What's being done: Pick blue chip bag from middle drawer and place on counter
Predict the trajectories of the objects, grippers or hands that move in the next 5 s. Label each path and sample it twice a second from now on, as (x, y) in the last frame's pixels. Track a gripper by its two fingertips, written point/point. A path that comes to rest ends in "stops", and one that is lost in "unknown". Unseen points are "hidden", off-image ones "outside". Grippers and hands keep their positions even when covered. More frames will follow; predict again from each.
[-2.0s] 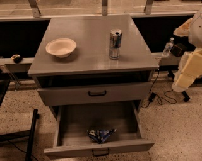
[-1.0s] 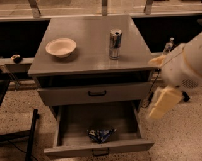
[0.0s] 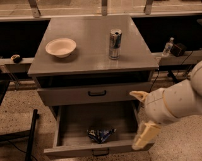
blue chip bag: (101, 136) (101, 136) (101, 136) (101, 136) (101, 136) (101, 136) (99, 132) (97, 130) (94, 128) (113, 124) (124, 119)
white robot gripper with tan fingers: (130, 93)/(135, 148) (115, 108)/(117, 155) (112, 109)/(115, 152) (110, 110)/(113, 147) (107, 116)/(109, 144) (104, 122)/(106, 140) (103, 130)/(103, 136) (104, 127)/(104, 131) (104, 123)/(104, 126) (127, 118)/(127, 121) (140, 114)/(141, 117)

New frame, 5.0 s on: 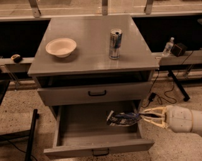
blue chip bag: (124, 119) (129, 106) (139, 87) (151, 65) (149, 37) (143, 16) (141, 17) (134, 18) (122, 21) (112, 27) (107, 29)
white robot gripper with tan fingers: (140, 114)/(141, 117) (144, 101)/(144, 104) (152, 80)/(153, 83) (163, 53)/(164, 58) (159, 23)/(160, 27) (151, 2)/(152, 6) (148, 3)/(148, 7) (141, 6)/(141, 10) (129, 9)/(128, 13) (118, 16)/(118, 20) (113, 19)/(113, 23)

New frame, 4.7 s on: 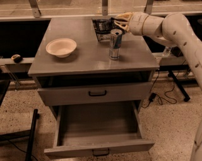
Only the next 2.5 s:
blue chip bag: (108, 29) (107, 30) (105, 30) (106, 36) (107, 39) (107, 40)
white robot gripper with tan fingers: (114, 18)/(114, 22) (113, 19)/(112, 23) (111, 21)/(110, 24) (120, 7)/(115, 37) (129, 4)/(121, 43) (133, 4)/(124, 46)

